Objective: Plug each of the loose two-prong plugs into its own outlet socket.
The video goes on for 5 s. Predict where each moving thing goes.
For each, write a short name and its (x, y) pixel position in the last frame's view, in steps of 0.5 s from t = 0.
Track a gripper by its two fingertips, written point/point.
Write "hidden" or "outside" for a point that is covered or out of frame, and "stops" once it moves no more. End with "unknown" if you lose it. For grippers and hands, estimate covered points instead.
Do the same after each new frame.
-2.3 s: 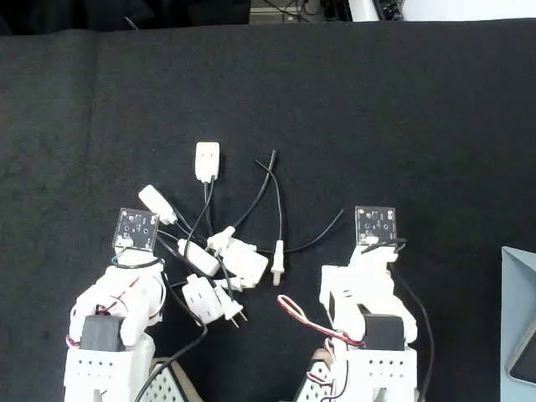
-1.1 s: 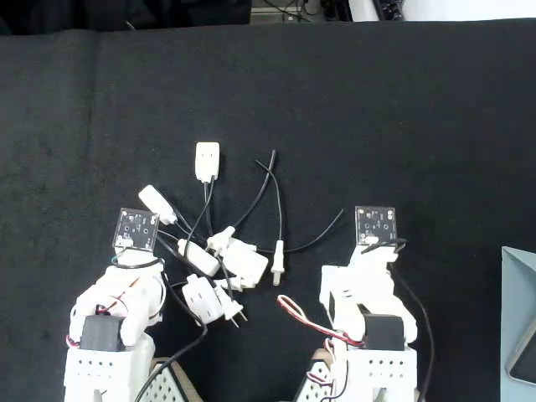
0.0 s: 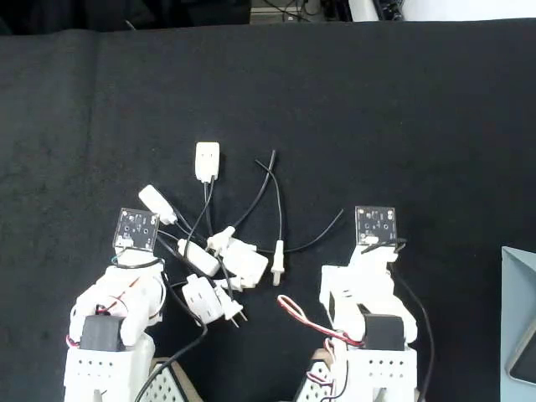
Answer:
left gripper: (139, 255)/(147, 257) (98, 255)/(107, 255) (74, 255)/(82, 254) stops
right gripper: (348, 270)/(357, 270) (334, 240)/(343, 239) (310, 226)/(324, 223) (280, 236)/(305, 231) (266, 249)/(291, 240) (256, 259)/(283, 249) (265, 261)/(294, 252) (269, 263)/(295, 256) (271, 265)/(294, 260) (275, 267)/(290, 263) (276, 269)/(288, 266)

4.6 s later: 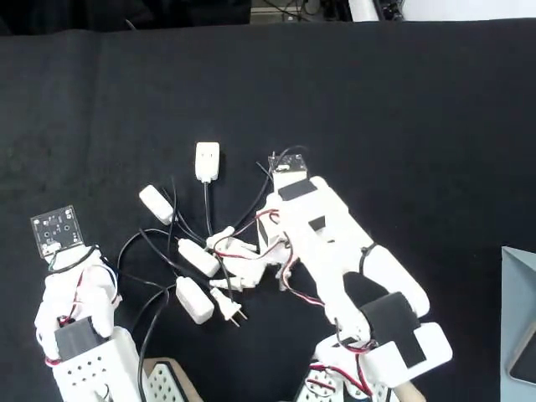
white two-prong plug with black cord: (282, 265) (282, 270) (269, 255) (256, 240) (250, 247) (248, 262) (246, 273) (245, 276) (271, 230) (289, 214) (288, 213)
left gripper: (74, 255)/(82, 254) (74, 255)/(82, 254) (63, 239)/(70, 236) (51, 222)/(58, 219) (96, 190)/(103, 188) (167, 187)/(174, 187) (232, 210)/(237, 212) (237, 214)/(241, 216) (157, 184)/(162, 184) (132, 199)/(156, 203) (133, 194)/(159, 194)
right gripper: (276, 267)/(289, 264) (276, 270)/(288, 267) (263, 256)/(275, 252) (249, 243)/(262, 236) (243, 249)/(255, 240) (239, 266)/(251, 252) (234, 280)/(247, 262) (232, 282)/(244, 264) (263, 240)/(281, 228) (283, 222)/(298, 212) (282, 222)/(297, 211)

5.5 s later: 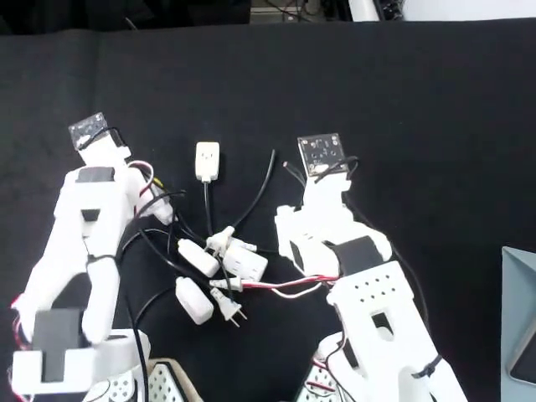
white outlet socket with black cord: (157, 204) (157, 207) (159, 210) hidden hidden hidden hidden (144, 201) (142, 200) (141, 199) (148, 206)
white outlet socket with black cord: (194, 300) (194, 300) (196, 300) (185, 306) (173, 312) (164, 317) stops
left gripper: (134, 189)/(162, 184) (144, 199)/(167, 189) (157, 199)/(165, 194) (127, 174)/(134, 170) (96, 150)/(104, 146) (86, 142)/(93, 138) (145, 188)/(151, 189) (156, 197)/(163, 198) (147, 192)/(155, 193) (138, 187)/(147, 188) (155, 199)/(163, 200)

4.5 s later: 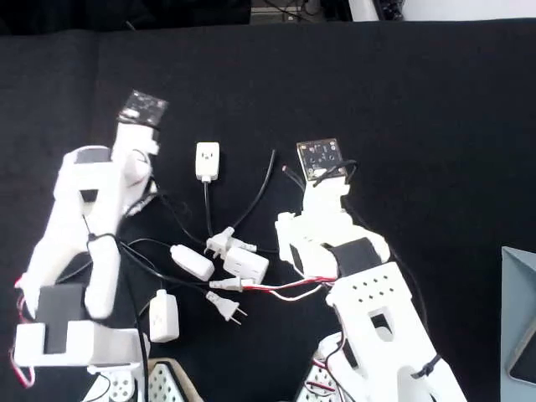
white two-prong plug with black cord: (287, 218) (287, 218) (287, 218) (287, 218) (287, 213) (227, 194) (176, 179) (165, 182) (154, 185) (151, 187) hidden
white outlet socket with black cord: (141, 199) (148, 206) (147, 205) (152, 209) (150, 207) (149, 207) (148, 207) (148, 208) (148, 208) (148, 209) (170, 165)
left gripper: (138, 187)/(147, 188) (155, 199)/(163, 200) (142, 192)/(151, 193) (146, 197)/(157, 196) (116, 194)/(139, 192) (83, 225)/(105, 221) (58, 250)/(78, 245) (61, 253)/(81, 247) (65, 256)/(83, 250) stops
right gripper: (281, 226)/(296, 216) (281, 226)/(296, 216) (281, 226)/(296, 216) (281, 226)/(296, 216) (281, 221)/(296, 211) (222, 202)/(236, 191) (172, 187)/(185, 175) (161, 190)/(174, 178) (150, 192)/(163, 180) (148, 195)/(160, 183) (173, 152)/(186, 142)

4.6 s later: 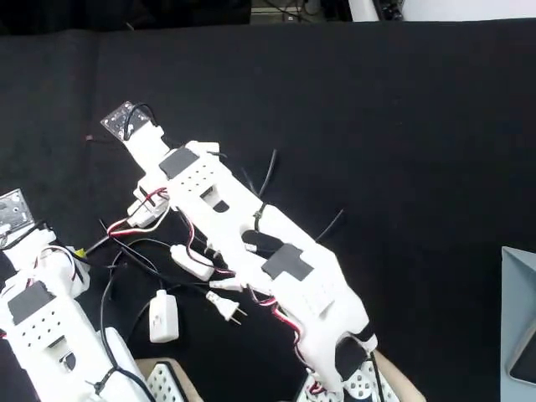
white two-prong plug with black cord: (151, 188) hidden hidden hidden hidden hidden hidden hidden hidden (234, 74) (234, 74)
white outlet socket with black cord: (147, 209) (175, 154) (204, 98) (211, 96) (218, 94) (225, 92) (229, 90) stops
right gripper: (147, 195)/(160, 183) (180, 142)/(193, 131) (212, 88)/(226, 79) (216, 86)/(232, 76) (221, 84)/(238, 73) (224, 90)/(244, 78) (224, 127)/(247, 116) (221, 166)/(244, 154) (216, 205)/(238, 193) (211, 245)/(233, 232) (219, 248)/(240, 235)

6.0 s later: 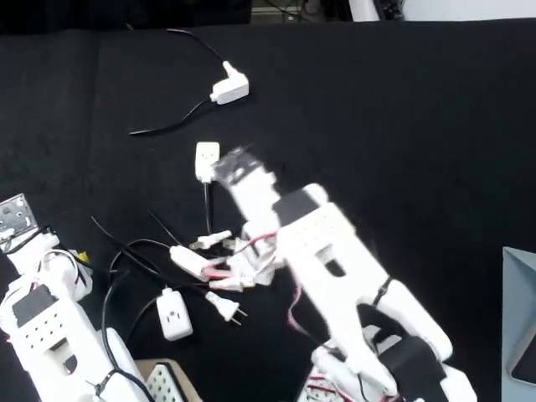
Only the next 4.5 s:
white two-prong plug with black cord: (229, 284) hidden hidden hidden hidden hidden hidden hidden hidden (203, 193)
left gripper: (66, 260)/(85, 253) (66, 260)/(85, 253) (66, 259)/(85, 252) (66, 258)/(85, 252) (66, 258)/(85, 251) (66, 258)/(85, 250) (66, 260)/(85, 253) (86, 231)/(107, 226) (106, 203)/(128, 198) (126, 174)/(150, 171)
right gripper: (234, 256)/(253, 240) (217, 281)/(232, 262) (216, 289)/(230, 269) (219, 292)/(232, 273) (221, 293)/(232, 276) (223, 291)/(230, 278) (219, 285)/(227, 272) (211, 257)/(221, 245) (203, 229)/(215, 217) (194, 201)/(209, 189)

